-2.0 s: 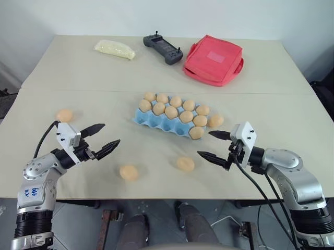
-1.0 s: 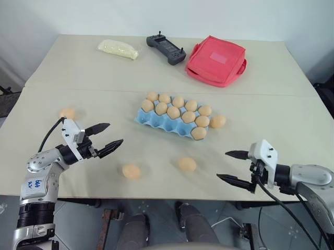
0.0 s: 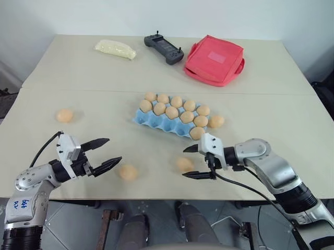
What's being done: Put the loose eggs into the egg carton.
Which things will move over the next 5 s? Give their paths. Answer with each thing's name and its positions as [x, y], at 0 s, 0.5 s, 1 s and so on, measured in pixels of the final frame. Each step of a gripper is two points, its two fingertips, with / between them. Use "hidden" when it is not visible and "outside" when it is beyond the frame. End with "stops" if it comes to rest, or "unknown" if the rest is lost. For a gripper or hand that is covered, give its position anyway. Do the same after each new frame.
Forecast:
brown egg: [185, 164] [184, 152] [183, 137] [185, 133] [186, 129] stops
brown egg: [216, 121] [216, 121] hidden hidden hidden [220, 123] [220, 123] [221, 122] [223, 113] [224, 103] [202, 101]
left gripper: [110, 139]/[122, 157] [110, 140]/[123, 159] [110, 137]/[123, 156] [110, 134]/[124, 152] [111, 130]/[124, 148] [113, 133]/[126, 151] [116, 135]/[128, 154] [116, 137]/[128, 157] [115, 138]/[127, 157] stops
right gripper: [183, 152]/[182, 174] [182, 144]/[178, 160] [184, 127]/[177, 143] [188, 118]/[180, 136] [192, 108]/[184, 129] [209, 110]/[198, 128] [222, 110]/[208, 124] [229, 110]/[214, 122] [229, 103]/[213, 115] [230, 95]/[212, 108] [205, 94]/[190, 107]

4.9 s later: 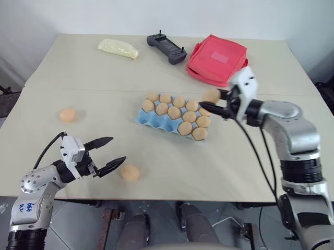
brown egg: [211, 97] [172, 116] [172, 123] [172, 124] [172, 124] [174, 124] [173, 124] [174, 124] stops
brown egg: [130, 172] [131, 174] [131, 174] [131, 174] [131, 174] [134, 173] [132, 173] [139, 159] [146, 145] [153, 126] [158, 121]
brown egg: [67, 115] [68, 115] [68, 115] [68, 115] [69, 115] [71, 115] [70, 115] [72, 114] [73, 113] stops
left gripper: [113, 137]/[126, 157] [111, 138]/[125, 157] [109, 138]/[124, 157] [102, 137]/[122, 153] [90, 148]/[115, 158] [113, 157]/[137, 167] [126, 155]/[148, 164] [133, 145]/[153, 153] [140, 136]/[159, 142] [147, 121]/[164, 127] [154, 113]/[173, 119]
right gripper: [216, 90]/[199, 103] [174, 108]/[162, 123] [168, 109]/[158, 128] [183, 114]/[181, 138] [192, 123]/[195, 147] [189, 126]/[193, 150] [189, 128]/[193, 152] [192, 127]/[196, 151] [196, 126]/[198, 150] [200, 125]/[201, 150] [202, 126]/[201, 151]

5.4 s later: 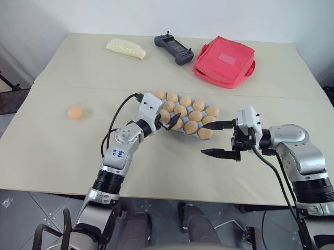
brown egg: [75, 113] [75, 113] [75, 113] [75, 113] [73, 112] [73, 112] [105, 105] [133, 104] [146, 111] [150, 114] [151, 115]
left gripper: [160, 107]/[181, 113] [131, 113]/[154, 118] [95, 120]/[120, 124] [59, 127]/[86, 130] [57, 115]/[81, 116] [63, 108]/[81, 109] [99, 99]/[115, 104] [129, 99]/[144, 105] [140, 100]/[155, 109] [126, 100]/[143, 112] [102, 108]/[118, 123]

